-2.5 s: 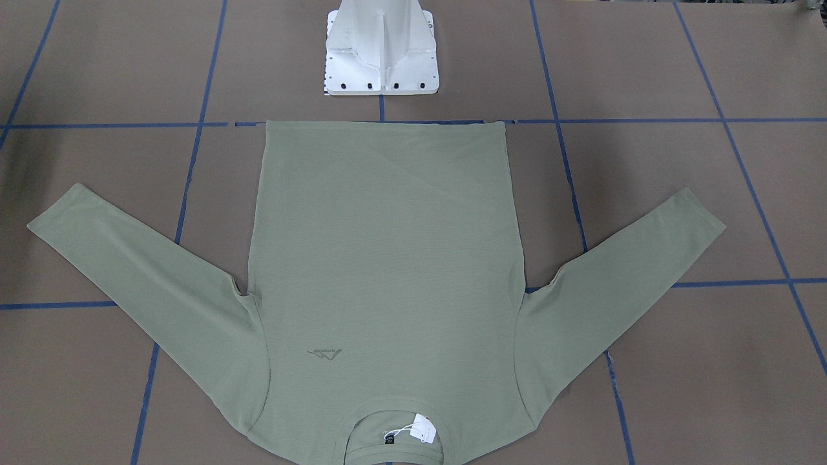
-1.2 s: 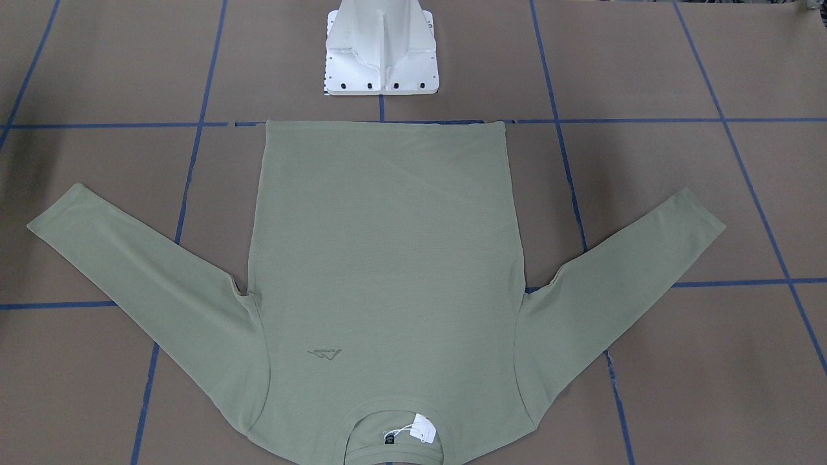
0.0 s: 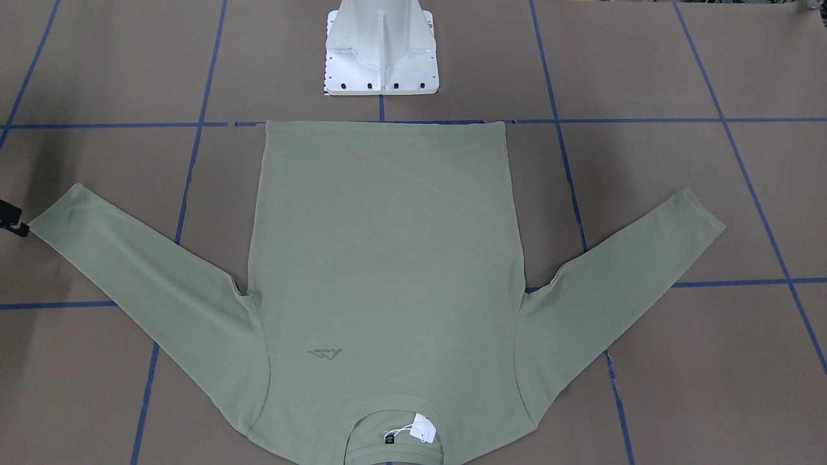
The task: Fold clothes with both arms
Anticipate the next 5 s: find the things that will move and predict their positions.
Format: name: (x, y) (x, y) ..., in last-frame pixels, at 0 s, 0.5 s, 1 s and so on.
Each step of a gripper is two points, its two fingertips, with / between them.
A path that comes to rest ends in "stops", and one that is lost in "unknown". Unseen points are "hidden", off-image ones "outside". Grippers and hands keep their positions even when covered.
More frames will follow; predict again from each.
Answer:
green long-sleeved shirt: (384, 302) (384, 302) (384, 302) (384, 302) (388, 303) (394, 305) (401, 305) (414, 302) (418, 300) stops
robot's left gripper: outside outside outside outside outside outside outside outside outside outside/(822, 198) (775, 218)/(736, 209)
robot's right gripper: (25, 232)/outside (53, 236)/(12, 238) (49, 230)/(17, 231) (42, 228)/(30, 228) (43, 224)/(43, 224) (82, 225)/(81, 225) (206, 247)/(206, 247) (408, 255)/(406, 254) (519, 257)/(518, 257) (547, 261)/(527, 259) (557, 248)/(503, 245)

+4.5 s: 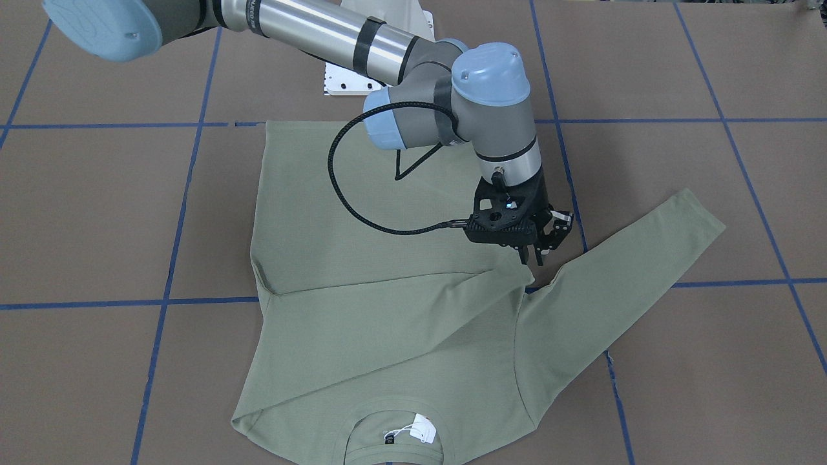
green long-sleeved shirt: (421, 300) (421, 300) (421, 300) (421, 300) (421, 300) (421, 300) (420, 300) (418, 301) (412, 302) (396, 300) (393, 300)
robot's left gripper: outside/(813, 199) (771, 219)/(732, 210) (747, 226)/(712, 221) (737, 229)/(706, 224) (732, 228)/(703, 224) (724, 228)/(703, 225) (709, 227)/(708, 227) (676, 212)/(675, 212) (559, 202)/(557, 201) (375, 231)/(374, 231) (286, 266)/(278, 267)
robot's right gripper: (551, 260)/(526, 258) (550, 246)/(495, 243) (396, 238)/(346, 229) (280, 225)/(233, 219) (274, 225)/(227, 220) (276, 224)/(229, 219) (277, 224)/(230, 218) (257, 221)/(211, 215) (204, 223)/(158, 218) (116, 220)/(67, 219) (55, 219)/(4, 219)

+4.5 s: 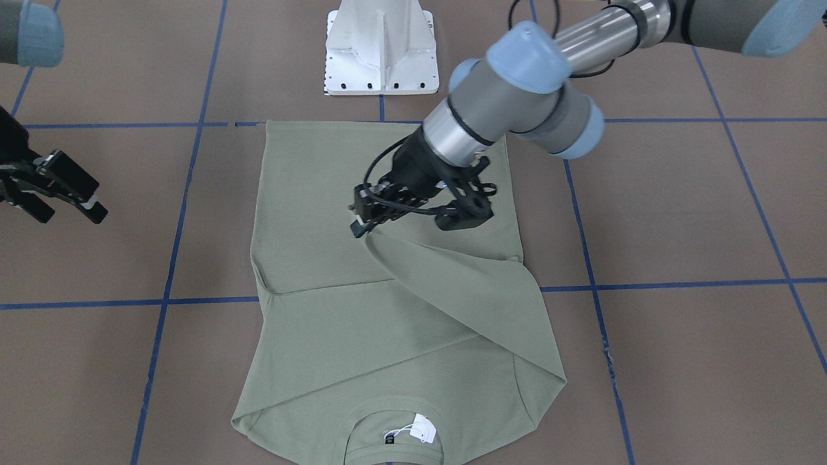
robot's left gripper: (360, 234)/(358, 234) (287, 269)/(276, 270) (311, 246)/(273, 246) (393, 182)/(361, 176) (464, 173)/(432, 161) (480, 168)/(449, 155) (483, 166)/(451, 154) (485, 166)/(453, 154) (485, 167)/(454, 155) (487, 169)/(456, 159) (501, 156)/(471, 157)
robot's right gripper: (105, 220)/(56, 219) (54, 219)/(3, 219) (54, 216)/(4, 216) (147, 193)/(102, 188) (262, 157)/(226, 148) (287, 128)/(257, 116) (286, 128)/(259, 116) (282, 131)/(258, 120) (275, 130)/(267, 127) (275, 120)/(274, 119) (271, 115)/(270, 115)

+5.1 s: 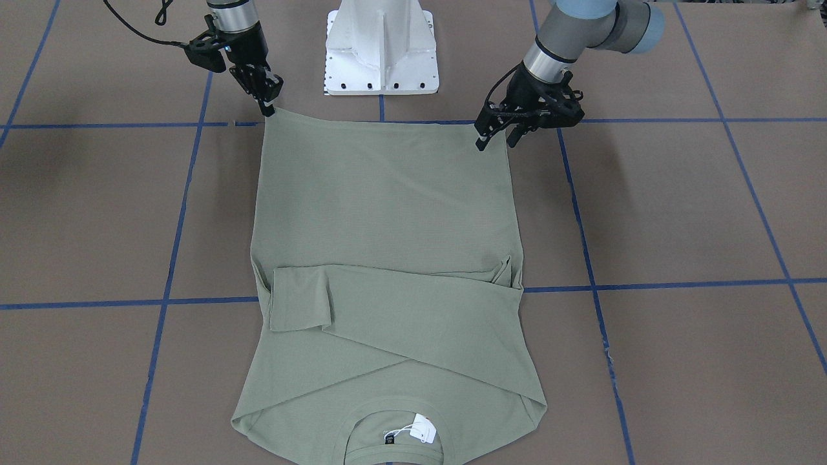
green long-sleeved shirt: (390, 298) (390, 298) (390, 298) (390, 298) (390, 298) (390, 298) (388, 281) (386, 258) (386, 269) (386, 286) (386, 298)
robot's left gripper: (506, 148)/(478, 151) (517, 129)/(491, 134) (512, 124)/(489, 128) (509, 125)/(490, 129) (505, 128)/(494, 130) (500, 127)/(499, 127) (494, 104)/(493, 104) (487, 72)/(486, 72) (487, 61)/(486, 61) (486, 158)/(485, 158) (526, 255)/(525, 255)
robot's right gripper: (270, 115)/(269, 115) (270, 116)/(269, 115) (270, 116)/(269, 115) (270, 116)/(269, 116) (270, 116)/(269, 116) (271, 115)/(270, 115) (276, 101)/(275, 101) (266, 73)/(265, 73) (254, 88)/(253, 88) (251, 163)/(249, 162) (220, 265)/(219, 264)

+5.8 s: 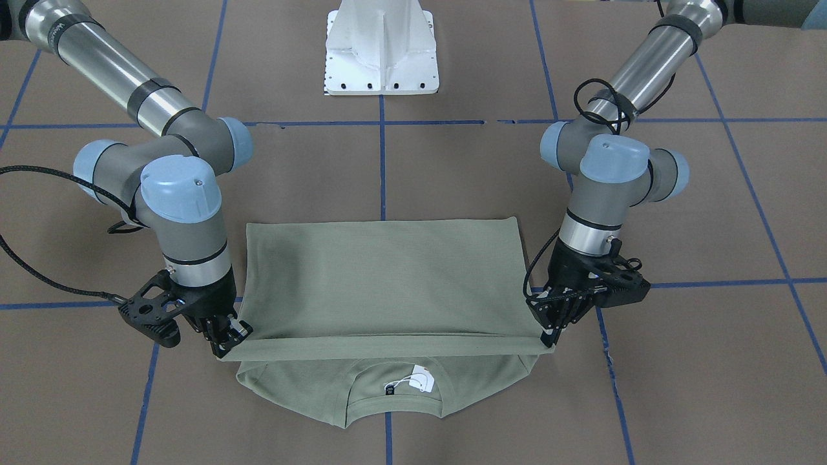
green long-sleeved shirt: (385, 315) (385, 315) (385, 315) (385, 315) (385, 315) (385, 315) (385, 315) (384, 315) (376, 300) (347, 246) (331, 211)
robot's left gripper: (548, 344)/(547, 345) (551, 351)/(547, 352) (555, 348)/(539, 350) (546, 336)/(526, 337) (544, 332)/(524, 333) (543, 332)/(523, 332) (549, 330)/(529, 331) (555, 328)/(536, 329) (554, 322)/(535, 322) (540, 282)/(521, 279) (520, 244)/(501, 240)
robot's right gripper: (223, 352)/(222, 352) (236, 361)/(224, 354) (261, 330)/(223, 311) (267, 252)/(235, 233) (265, 237)/(239, 216) (261, 234)/(237, 214) (261, 232)/(245, 219) (257, 226)/(256, 225) (256, 207)/(255, 207) (267, 120)/(267, 119) (286, 52)/(285, 51)

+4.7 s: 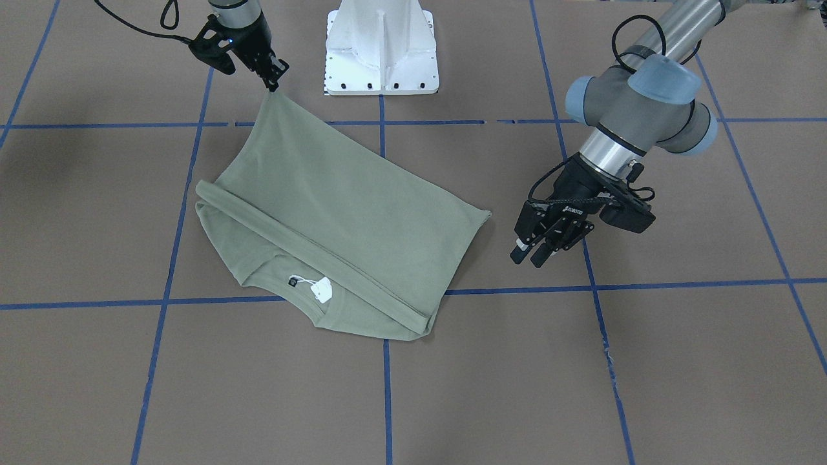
green long-sleeved shirt: (336, 226) (328, 203) (326, 194) (326, 194) (326, 194) (327, 195) (361, 233) (396, 271) (402, 278) stops
robot's left gripper: (532, 267)/(514, 263) (515, 230)/(495, 226) (509, 189)/(489, 188) (476, 184)/(454, 186) (467, 190)/(446, 193) (463, 203)/(460, 204) (500, 260)/(500, 260) (504, 368)/(504, 368) (512, 383)/(492, 385) (518, 323)/(496, 321) (523, 313)/(502, 311)
robot's right gripper: (275, 89)/(274, 89) (294, 44)/(283, 38) (293, 82)/(263, 65) (269, 139)/(240, 120) (265, 152)/(235, 133) (265, 155)/(234, 135) (266, 154)/(236, 135) (272, 155)/(242, 137) (296, 150)/(265, 134) (336, 147)/(298, 138) (348, 132)/(307, 133)

